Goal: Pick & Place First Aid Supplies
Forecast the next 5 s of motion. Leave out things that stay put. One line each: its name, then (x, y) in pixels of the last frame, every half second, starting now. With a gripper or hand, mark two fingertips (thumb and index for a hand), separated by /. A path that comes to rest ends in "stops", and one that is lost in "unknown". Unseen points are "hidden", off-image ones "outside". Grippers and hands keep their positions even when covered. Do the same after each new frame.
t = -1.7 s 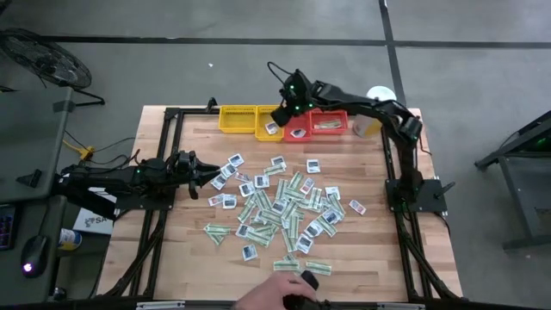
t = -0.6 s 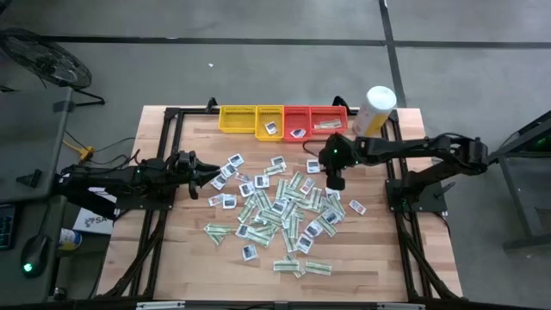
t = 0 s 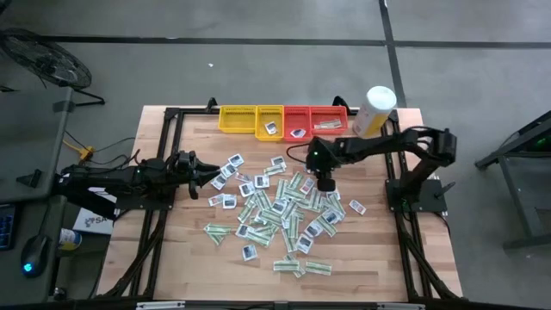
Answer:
blue and white square packet: (313, 166) hidden hidden hidden hidden hidden (270, 129) stops
human hand: outside outside outside outside outside (294, 308)/(291, 297) (286, 301)/(275, 286) (285, 299)/(273, 285) outside outside outside
robot's right gripper: (313, 175)/(313, 168) (318, 178)/(317, 172) (320, 174)/(320, 174) (312, 159)/(312, 159) (295, 134)/(295, 134) (276, 129)/(276, 129) (270, 129)/(270, 128) (272, 131)/(272, 128) (279, 144)/(279, 139) (280, 157)/(279, 152) (280, 162)/(279, 157)

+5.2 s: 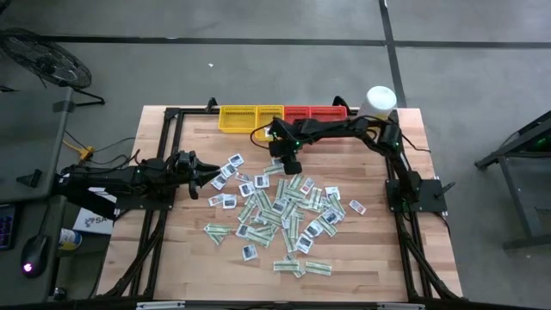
blue and white square packet: (278, 162) (278, 162) (279, 157) (275, 149) hidden hidden hidden (272, 128) stops
robot's right gripper: (281, 161)/(280, 156) (283, 159)/(283, 157) (284, 152)/(284, 152) (278, 141)/(278, 141) (274, 122)/(274, 122) (273, 125)/(273, 122) (274, 155)/(275, 150) (278, 169)/(281, 164) (270, 170)/(274, 163) (274, 170)/(277, 165) (277, 173)/(277, 172)

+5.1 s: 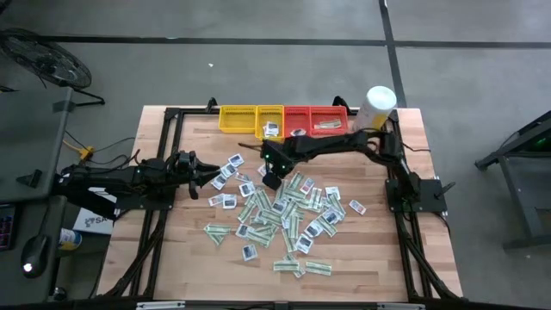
robot's right gripper: (276, 171)/(277, 171) (306, 145)/(306, 145) (319, 133)/(319, 133) (332, 119)/(332, 119) (324, 122)/(328, 122) (315, 141)/(320, 137) (321, 168)/(323, 163) (336, 187)/(333, 181) (337, 196)/(334, 191) (341, 200)/(337, 195) (340, 201)/(337, 196)

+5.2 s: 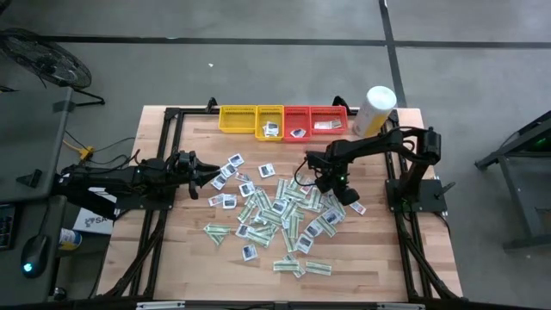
green and white wrapped bandage: (337, 205) (337, 205) (335, 204) (332, 196) (330, 166) hidden hidden hidden (327, 126) stops
human hand: outside outside outside outside outside (367, 308)/(362, 306) (375, 308)/(367, 295) (378, 308)/(370, 292) (383, 308)/(378, 299) outside outside
robot's right gripper: (340, 201)/(336, 196) (338, 201)/(336, 197) (336, 199)/(336, 199) (335, 190)/(335, 189) (333, 165)/(333, 165) (334, 130)/(334, 130) (328, 121)/(328, 121) (324, 122)/(329, 122) (336, 123)/(344, 121) (324, 147)/(328, 141) (347, 180)/(354, 175)

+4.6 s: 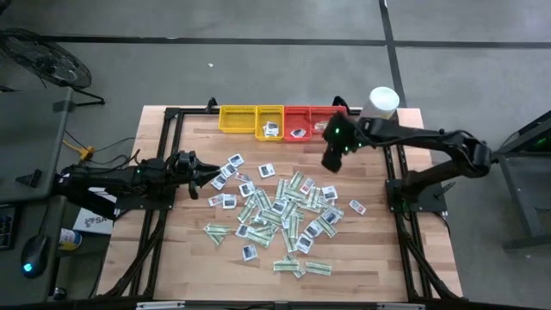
pink and white sachet: (357, 207) (357, 207) (357, 207) (358, 207) (359, 207) (358, 206) hidden (305, 152) (292, 128) (289, 120) (288, 120)
robot's left gripper: (220, 169)/(220, 173) (220, 169)/(220, 173) (220, 169)/(220, 173) (220, 169)/(220, 173) (220, 169)/(220, 173) (220, 169)/(220, 173) (219, 167)/(220, 171) (218, 163)/(218, 167) (224, 150)/(226, 154) (259, 124)/(265, 132) (288, 117)/(293, 125)
robot's right gripper: (324, 158)/(328, 151) (349, 183)/(357, 179) (356, 202)/(365, 200) (352, 201)/(359, 200) (354, 202)/(357, 201) (354, 201)/(354, 201) (332, 180)/(332, 180) (301, 145)/(301, 145) (290, 121)/(290, 121) (288, 111)/(288, 111) (287, 114)/(287, 114)

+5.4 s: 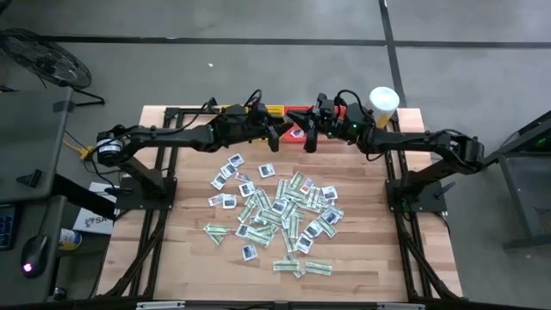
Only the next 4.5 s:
pink and white sachet: (288, 120) (288, 120) (277, 111) hidden hidden hidden hidden (236, 124) stops
robot's left gripper: (290, 118)/(293, 123) (291, 120)/(291, 120) (278, 111)/(278, 111) (243, 110)/(243, 110) (232, 109)/(232, 109) (228, 109)/(228, 109) (229, 118)/(229, 118) (227, 114)/(229, 118) (233, 111)/(236, 115) (232, 133)/(235, 137)
robot's right gripper: (287, 112)/(287, 112) (287, 113)/(287, 113) (298, 100)/(301, 92) (303, 104)/(309, 95) (305, 104)/(312, 96) (306, 103)/(314, 95) (306, 104)/(313, 97) (306, 116)/(313, 109) (321, 149)/(328, 142) (334, 166)/(342, 160)

